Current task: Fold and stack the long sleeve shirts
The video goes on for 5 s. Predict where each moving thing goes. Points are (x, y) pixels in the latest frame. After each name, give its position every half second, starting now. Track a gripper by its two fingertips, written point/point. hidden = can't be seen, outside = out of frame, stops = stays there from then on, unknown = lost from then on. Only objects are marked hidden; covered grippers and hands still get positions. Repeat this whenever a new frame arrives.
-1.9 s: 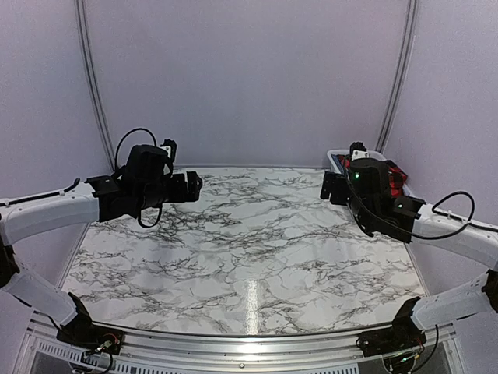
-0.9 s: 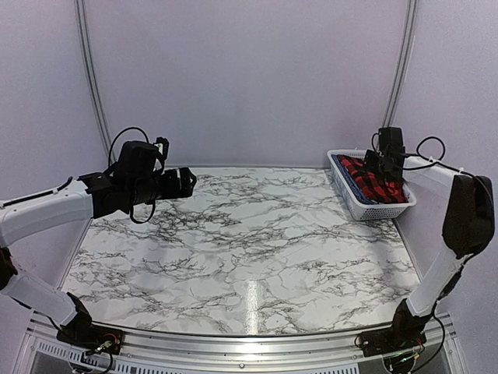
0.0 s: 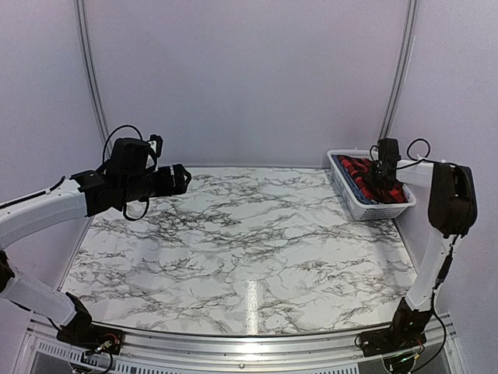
red and black plaid shirt: (373, 178) (373, 178) (373, 178) (373, 178) (373, 178) (373, 178) (373, 171) (303, 112) (259, 132) (250, 180) (247, 221)
robot's left gripper: (161, 181)/(190, 177) (161, 180)/(189, 176) (161, 178)/(190, 174) (162, 178)/(191, 173) (162, 178)/(190, 173) (161, 178)/(189, 172) (161, 177)/(189, 172) (160, 176)/(189, 170) (157, 169)/(185, 162) (152, 169)/(179, 161) (169, 186)/(196, 180)
robot's right gripper: (375, 180)/(375, 180) (377, 146)/(377, 146) (375, 112)/(375, 112) (374, 150)/(391, 155) (364, 169)/(380, 177) (366, 171)/(366, 171) (366, 148)/(366, 148) (318, 72)/(318, 72) (267, 65)/(270, 64) (226, 162)/(241, 153) (279, 183)/(294, 182)

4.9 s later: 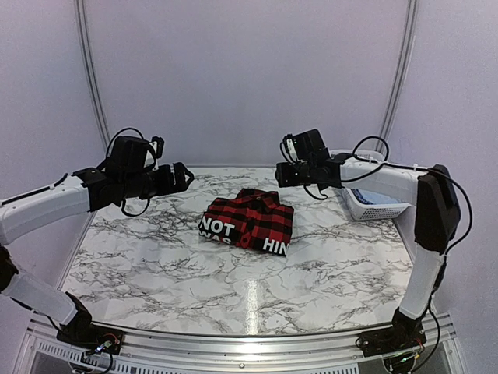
red and black plaid shirt: (247, 221) (247, 221) (246, 220) (238, 214) (214, 247) (213, 248) (212, 244) (203, 223) (214, 224) (217, 224) (221, 228)
robot's left gripper: (167, 184)/(193, 177) (181, 194)/(208, 189) (182, 190)/(209, 184) (160, 183)/(185, 171) (150, 201)/(173, 189) (141, 254)/(162, 245) (158, 256)/(163, 255) (156, 174)/(156, 174) (169, 174)/(186, 167) (174, 218)/(191, 210) (188, 227)/(192, 225)
robot's right gripper: (275, 176)/(291, 174) (282, 209)/(295, 211) (284, 211)/(284, 211) (231, 189)/(231, 189) (202, 244)/(219, 231) (233, 228)/(249, 218) (252, 227)/(252, 227) (270, 227)/(270, 227) (252, 253)/(270, 241) (243, 231)/(260, 224) (262, 242)/(262, 242)

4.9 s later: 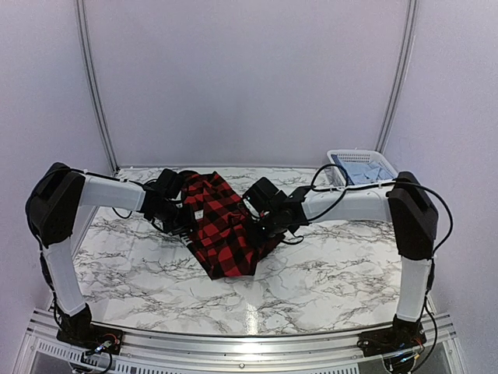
red and black plaid shirt: (219, 224) (228, 239) (233, 243) (235, 244) (235, 244) (232, 242) (226, 236) (219, 229) (216, 230) stops
robot's left gripper: (190, 229)/(197, 226) (179, 214)/(182, 212) (183, 213)/(193, 209) (207, 239)/(221, 238) (211, 241)/(212, 241) (179, 211)/(179, 211) (103, 178)/(103, 178) (64, 187)/(64, 187) (50, 173)/(55, 168) (96, 196)/(113, 186) (138, 235)/(153, 228)
robot's right gripper: (254, 236)/(254, 236) (269, 290)/(276, 285) (248, 231)/(269, 221) (245, 217)/(261, 211) (238, 227)/(252, 222) (245, 209)/(245, 209) (287, 157)/(287, 157) (323, 132)/(323, 132) (307, 142)/(323, 142) (258, 180)/(275, 173) (247, 243)/(261, 231)

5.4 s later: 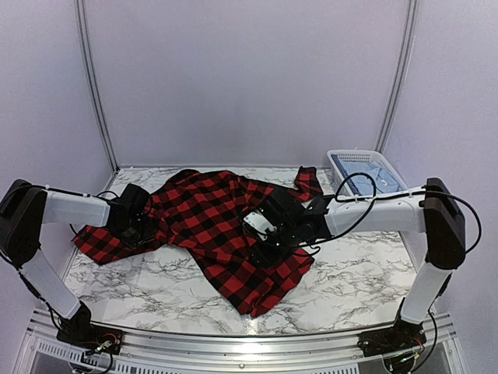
red and black plaid shirt: (216, 233) (216, 233) (216, 233) (215, 232) (215, 232) (215, 233) (215, 233) (210, 234) (204, 238) (203, 244) (203, 244)
robot's left gripper: (141, 241)/(150, 237) (140, 237)/(142, 236) (134, 237)/(143, 233) (132, 242)/(151, 234) (130, 234)/(130, 234) (118, 227)/(129, 222) (118, 231)/(126, 228) (104, 205)/(104, 205) (80, 189)/(91, 182) (139, 190)/(153, 185) (187, 219)/(201, 215)
robot's right gripper: (249, 261)/(261, 250) (263, 287)/(274, 278) (264, 287)/(267, 284) (247, 274)/(247, 274) (228, 274)/(228, 274) (218, 291)/(218, 291) (217, 291)/(217, 291) (216, 296)/(216, 296) (193, 321)/(200, 306) (238, 269)/(248, 260) (254, 280)/(264, 272)

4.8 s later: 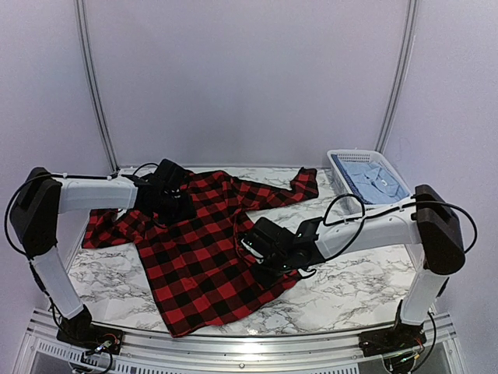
robot's left gripper: (181, 217)/(195, 213) (188, 224)/(202, 220) (188, 228)/(202, 223) (190, 235)/(204, 230) (191, 243)/(205, 239) (212, 274)/(225, 275) (201, 290)/(215, 292) (200, 288)/(214, 290) (198, 287)/(212, 289) (191, 289)/(205, 292) (178, 296)/(192, 298)
robot's right gripper: (254, 277)/(263, 270) (252, 287)/(263, 278) (261, 283)/(264, 281) (279, 262)/(279, 262) (313, 249)/(314, 249) (258, 280)/(266, 275) (256, 289)/(267, 282) (265, 288)/(265, 288) (273, 269)/(273, 269) (328, 263)/(328, 263) (303, 224)/(315, 222)

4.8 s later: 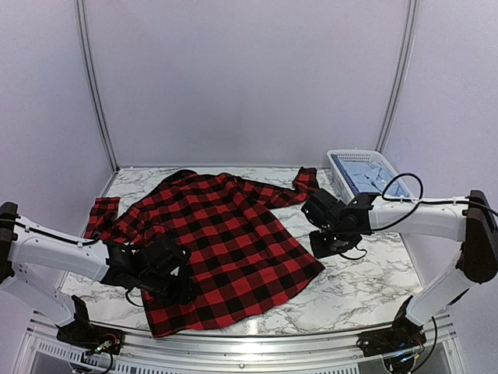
robot's left gripper: (182, 294)/(196, 297) (169, 298)/(183, 300) (161, 298)/(176, 301) (164, 286)/(180, 288) (166, 259)/(182, 260) (128, 215)/(145, 209) (106, 195)/(120, 188) (100, 194)/(111, 187) (106, 200)/(115, 195) stops
robot's right gripper: (317, 249)/(329, 247) (297, 191)/(310, 190) (296, 187)/(308, 186) (306, 185)/(306, 185) (320, 162)/(320, 162) (303, 159)/(319, 157) (254, 183)/(271, 178) (253, 198)/(270, 192) (254, 205)/(271, 199) stops

